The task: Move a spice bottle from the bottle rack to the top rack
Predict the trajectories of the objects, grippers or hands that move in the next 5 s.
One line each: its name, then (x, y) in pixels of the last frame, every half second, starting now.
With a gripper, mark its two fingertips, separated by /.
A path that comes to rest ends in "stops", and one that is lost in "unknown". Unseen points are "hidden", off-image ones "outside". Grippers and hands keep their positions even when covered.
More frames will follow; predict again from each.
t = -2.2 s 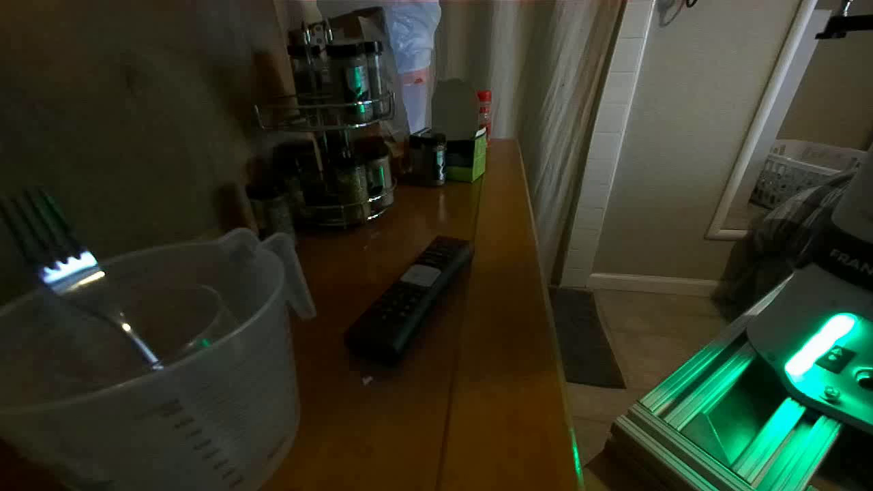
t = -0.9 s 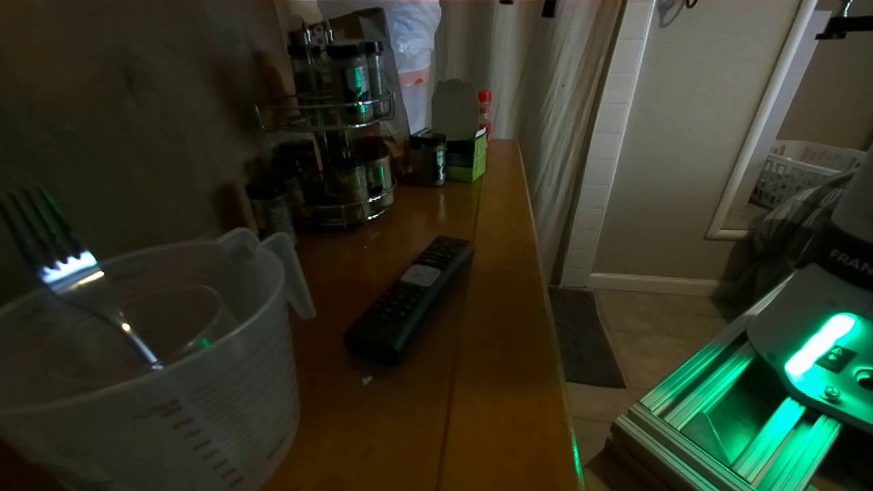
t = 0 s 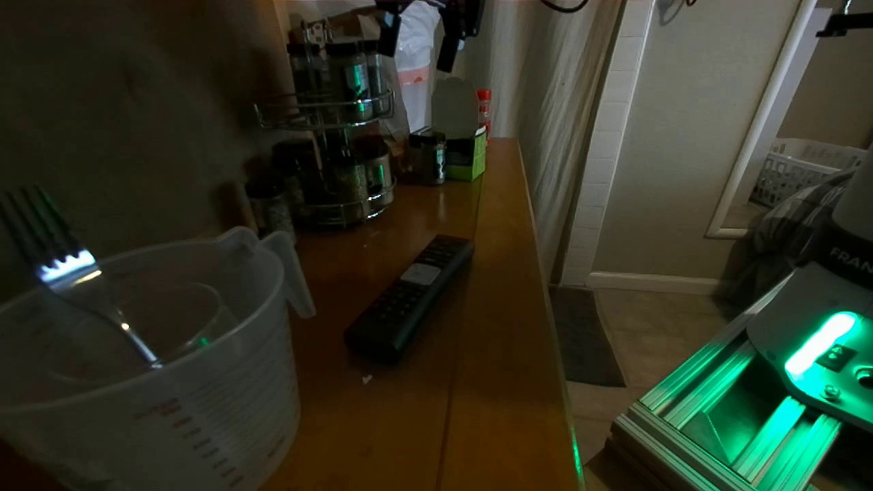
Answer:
gripper: (444, 71)/(391, 58) (453, 80)/(403, 76) (462, 95)/(421, 96) (455, 102)/(414, 102) (441, 112)/(399, 111) (438, 114)/(396, 113) (436, 109)/(395, 108) (430, 98)/(386, 93) (479, 99)/(431, 97) (441, 69)/(384, 50) (411, 84)/(348, 69)

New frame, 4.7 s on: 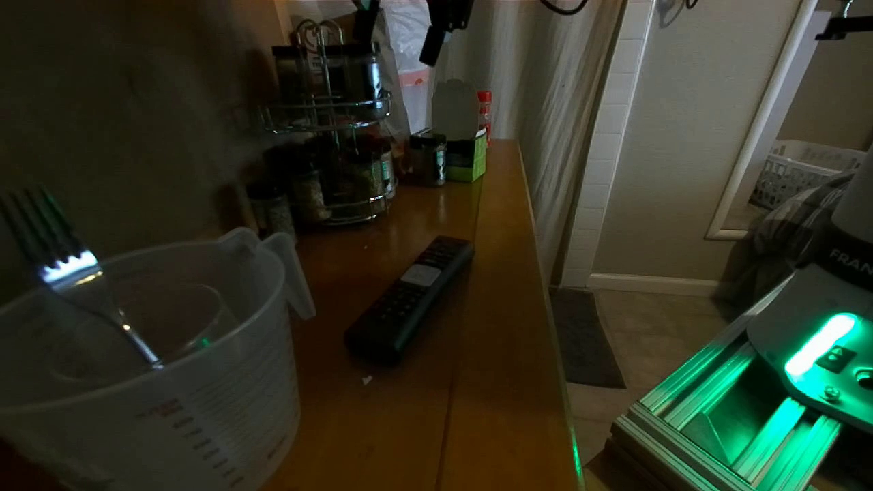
gripper: (424, 63)/(363, 43) (390, 99)/(324, 87) (347, 95)/(273, 80) (366, 95)/(294, 97) (359, 78)/(285, 88) (375, 76)/(308, 86) (383, 83)/(323, 90) (370, 89)/(305, 93) (351, 108)/(262, 115) (326, 134)/(234, 136) (314, 145)/(222, 145)

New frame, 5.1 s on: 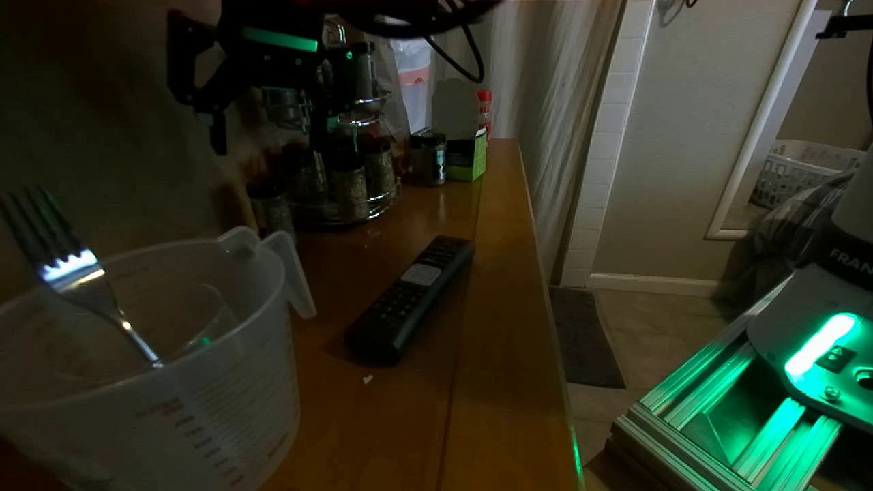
glass spice bottle with black lid: (271, 213) (271, 213) (271, 213) (271, 213) (271, 213) (269, 213) (274, 181) (287, 122) (299, 63) (314, 29) (330, 10)
gripper: (312, 149)/(223, 151) (310, 170)/(232, 184) (310, 176)/(236, 192) (296, 198)/(228, 212) (294, 208)/(233, 220) (284, 210)/(249, 218) (254, 211)/(211, 219) (258, 185)/(204, 188) (290, 116)/(230, 116) outside outside

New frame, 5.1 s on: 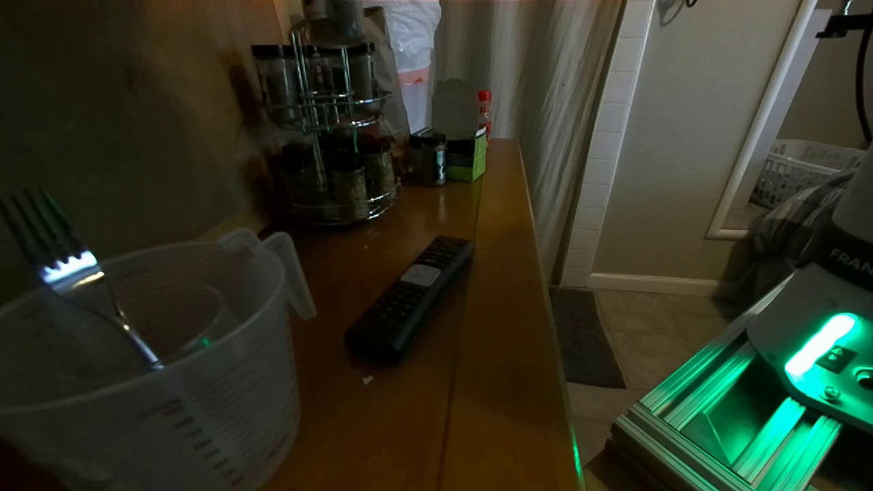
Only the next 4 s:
glass spice bottle with black lid: (334, 5) (413, 15) (406, 7) (399, 6) (383, 46) (364, 74) (362, 76) stops
gripper: outside (415, 3)/outside outside outside (387, 40)/(366, 34) (378, 51)/(357, 47) (374, 58)/(354, 56) (374, 66)/(345, 64) (390, 34)/(350, 31)

